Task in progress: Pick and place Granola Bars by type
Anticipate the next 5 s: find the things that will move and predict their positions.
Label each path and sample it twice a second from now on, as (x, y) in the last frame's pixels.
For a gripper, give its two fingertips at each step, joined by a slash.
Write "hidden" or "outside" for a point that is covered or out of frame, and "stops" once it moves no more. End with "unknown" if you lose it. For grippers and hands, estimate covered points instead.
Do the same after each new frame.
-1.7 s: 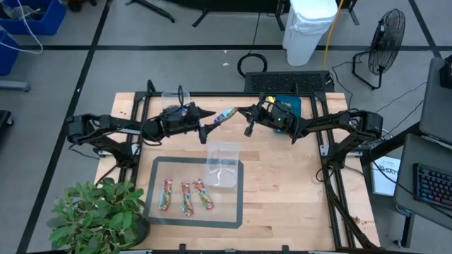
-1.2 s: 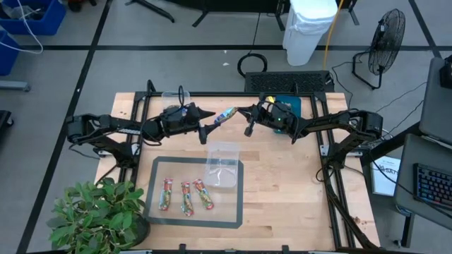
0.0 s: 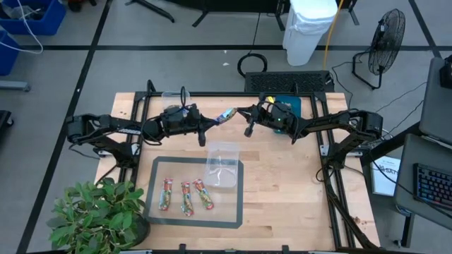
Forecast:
blue granola bar: (226, 116) (210, 110) (195, 105) (184, 103) (181, 107) (179, 111) (178, 113) stops
robot's left gripper: (218, 122)/(218, 122) (218, 120)/(218, 120) (198, 109)/(198, 109) (173, 110)/(173, 110) (166, 115)/(166, 115) (168, 116)/(169, 116) (174, 124)/(180, 128) (184, 156)/(184, 162) (168, 172)/(171, 176) (164, 177)/(168, 181) (163, 177)/(168, 182)
robot's right gripper: (237, 106)/(237, 106) (237, 112)/(240, 105) (254, 116)/(260, 105) (273, 115)/(281, 106) (274, 116)/(281, 107) stops

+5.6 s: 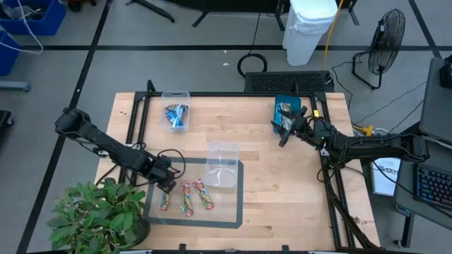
red granola bar: (166, 194) (167, 193) (169, 191) (178, 181) (192, 162) (199, 151) (199, 147) (201, 147) (204, 150) (214, 151) (222, 152)
robot's left gripper: (159, 179)/(165, 183) (165, 180)/(170, 185) (168, 181)/(169, 182) (187, 171)/(187, 171) (193, 156)/(193, 156) (199, 146)/(199, 146) (198, 141)/(198, 141) (199, 142)/(199, 142) (201, 143)/(201, 143) (212, 144)/(212, 144) (222, 147)/(222, 147)
robot's right gripper: (272, 118)/(279, 109) (272, 118)/(279, 109) (272, 118)/(279, 109) (274, 120)/(280, 110) (282, 124)/(288, 114) (280, 129)/(286, 119) (284, 130)/(290, 120) stops

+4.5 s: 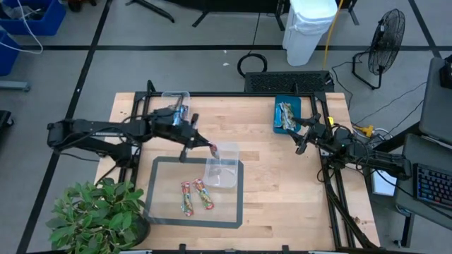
red granola bar: (214, 151) (222, 152) (224, 156) (227, 157) (229, 158) (231, 159) (232, 158) (232, 158) hidden hidden hidden
robot's left gripper: (212, 144)/(212, 144) (222, 147)/(222, 147) (225, 152)/(225, 152) (225, 153)/(225, 154) (223, 151)/(223, 153) (212, 155)/(212, 162) (227, 150)/(226, 155) (233, 153)/(233, 153) (244, 157)/(244, 157) (234, 153)/(234, 153) (225, 159)/(225, 159)

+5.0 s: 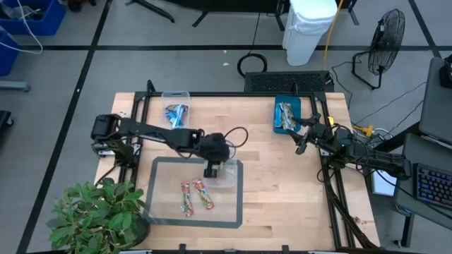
red granola bar: (186, 199) (186, 199) (186, 199) (186, 199) (186, 199) (186, 199) (186, 198) (186, 196) (191, 181) (196, 163) (206, 159)
robot's left gripper: (225, 159)/(225, 159) (200, 168)/(200, 168) (188, 180)/(188, 180) (184, 192)/(184, 192) (180, 192)/(188, 193) (179, 186)/(187, 187) (179, 187)/(186, 188) (184, 186)/(184, 186) (192, 170)/(192, 170) (196, 150)/(196, 150) (211, 151)/(211, 151)

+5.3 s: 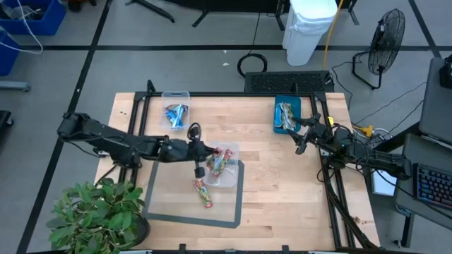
red granola bar: (213, 158) (214, 157) (214, 155) (203, 146) (188, 141) (184, 142) (189, 145) (203, 149) (218, 156) (220, 156) (222, 157)
robot's left gripper: (218, 150)/(218, 150) (225, 152)/(225, 152) (224, 152)/(224, 152) (198, 136)/(198, 136) (187, 133)/(187, 133) (182, 132)/(182, 132) (186, 133)/(186, 133) (206, 139)/(206, 139) (222, 148)/(222, 148) stops

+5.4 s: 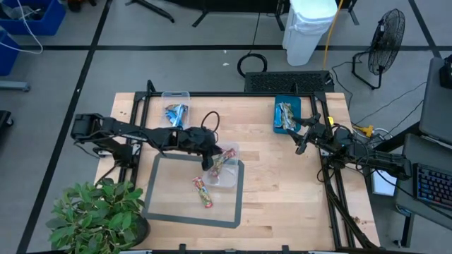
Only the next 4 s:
red granola bar: (203, 192) (203, 192) (203, 192) (202, 191) (196, 188) (187, 190) stops
robot's left gripper: (221, 150)/(222, 152) (209, 189)/(208, 192) (203, 188)/(204, 192) (201, 188)/(202, 191) (193, 186)/(194, 189) (178, 179)/(180, 181) (179, 181)/(182, 182) (182, 181)/(187, 183) (180, 185)/(187, 187)

